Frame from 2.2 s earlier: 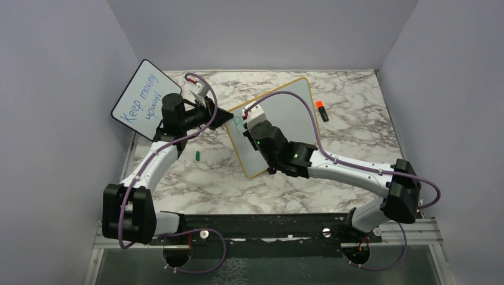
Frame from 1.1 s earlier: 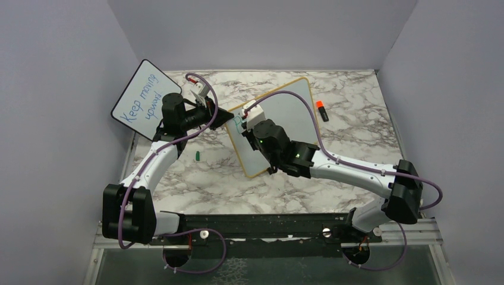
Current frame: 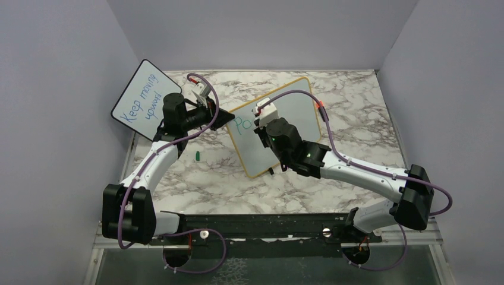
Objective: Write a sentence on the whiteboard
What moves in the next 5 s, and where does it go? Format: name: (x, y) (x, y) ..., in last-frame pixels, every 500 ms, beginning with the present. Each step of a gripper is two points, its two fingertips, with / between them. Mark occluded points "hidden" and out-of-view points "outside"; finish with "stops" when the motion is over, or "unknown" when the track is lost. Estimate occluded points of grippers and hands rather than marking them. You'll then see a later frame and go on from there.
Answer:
white marker with green ink: (259, 124) (259, 124) (259, 124) (260, 123) (260, 122) (257, 124) (259, 125) (260, 127) (259, 127) (264, 123) (268, 120)

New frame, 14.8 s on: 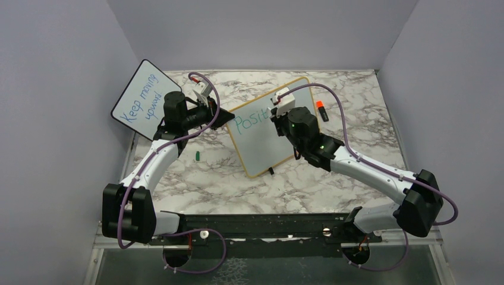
robot's right gripper: (274, 114)/(276, 113) (276, 113)/(278, 112) (276, 115)/(278, 114) (275, 116)/(277, 115) (277, 121)/(279, 120) (278, 123)/(280, 122) (281, 115)/(283, 114) (278, 113)/(280, 112) (279, 114)/(281, 113) (282, 118)/(284, 117) (283, 114)/(285, 113)

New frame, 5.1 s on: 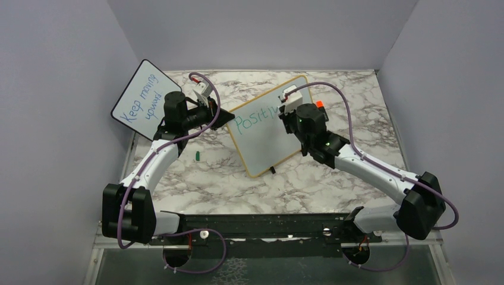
white marker with green ink: (284, 112) (284, 110) (287, 108) (287, 107) (289, 106) (290, 107) (290, 108) (289, 109) (291, 111) (293, 111) (295, 107)

